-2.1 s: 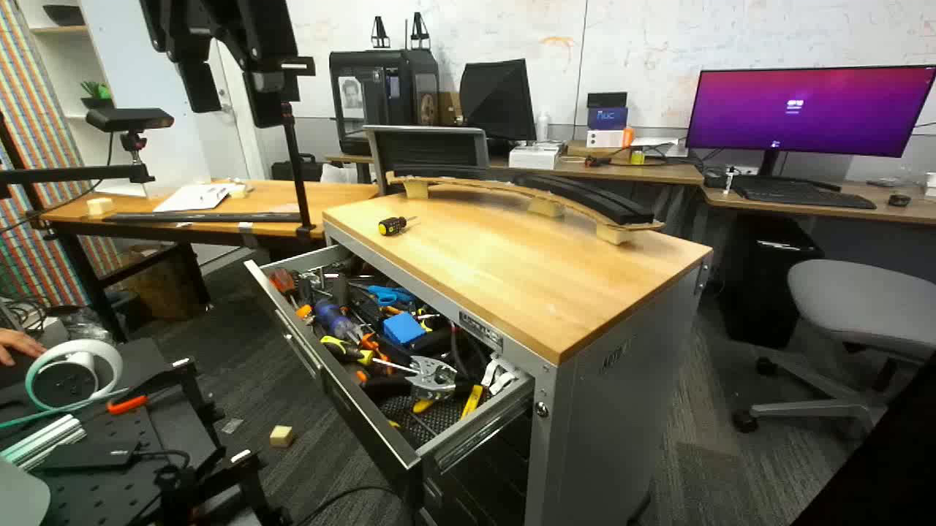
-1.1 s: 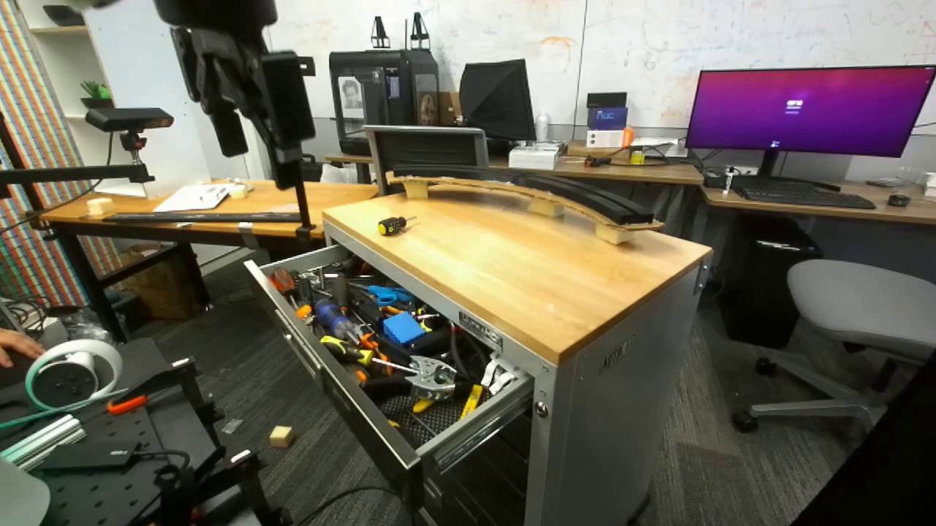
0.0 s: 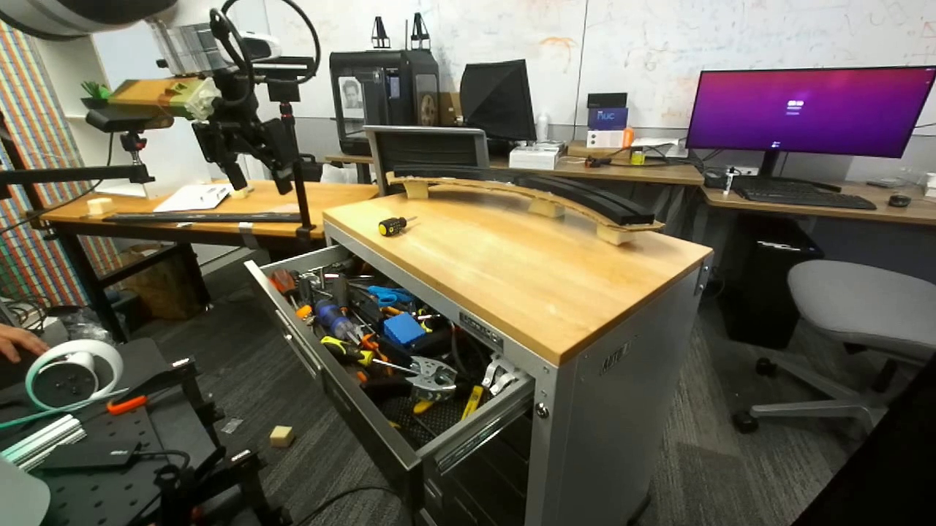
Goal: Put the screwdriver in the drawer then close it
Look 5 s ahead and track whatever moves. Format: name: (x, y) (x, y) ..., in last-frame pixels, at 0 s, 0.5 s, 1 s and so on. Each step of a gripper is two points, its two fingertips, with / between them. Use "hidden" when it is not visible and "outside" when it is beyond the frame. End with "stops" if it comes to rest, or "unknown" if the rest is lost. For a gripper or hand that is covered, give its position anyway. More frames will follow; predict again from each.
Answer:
stubby black and yellow screwdriver: (395, 225) (395, 225) (395, 225) (395, 225) (395, 225) (395, 225) (395, 225) (395, 225) (394, 225) (384, 227) (313, 239)
gripper: (287, 192)/(244, 189) (292, 197)/(252, 200) (325, 181)/(288, 193) (347, 178)/(314, 183) (376, 183)/(345, 192) (383, 188)/(352, 198) (391, 183)/(360, 197) (401, 203)/(371, 213) (404, 221)/(387, 226) (395, 226)/(382, 229) (316, 247)/(301, 247)

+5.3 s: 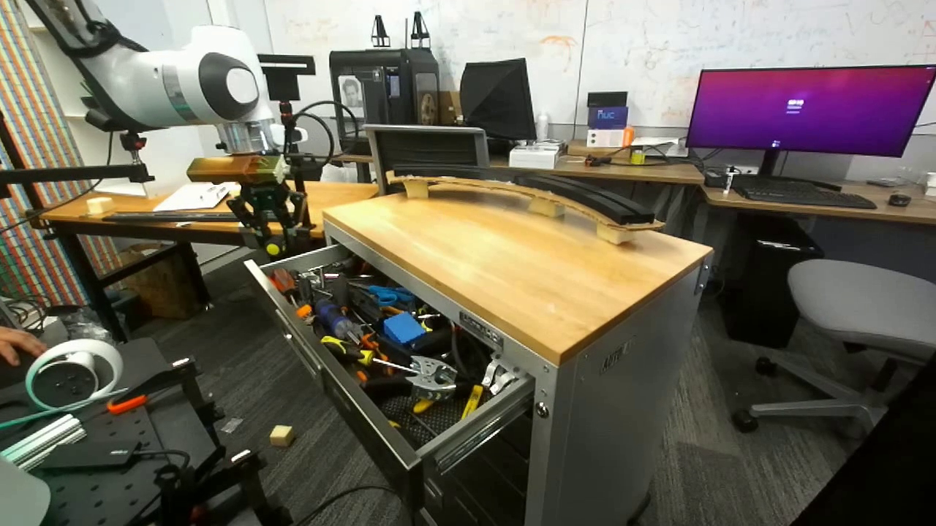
stubby black and yellow screwdriver: (275, 245) (287, 277) (294, 295) (294, 295) (294, 295) (294, 295) (308, 292) (328, 287) hidden hidden hidden
metal tool drawer: (385, 349) (385, 349) (385, 349) (385, 349) (385, 349) (385, 349) (394, 345) (409, 338) (424, 330) (437, 322) (443, 319)
gripper: (291, 245)/(273, 247) (304, 217)/(269, 229) (287, 235)/(238, 247) (238, 281)/(202, 291) (233, 307)/(232, 307) (252, 318)/(252, 318) (277, 314)/(276, 314) (301, 297)/(301, 297) (326, 279)/(326, 279) (347, 271)/(346, 271) (359, 264)/(358, 266)

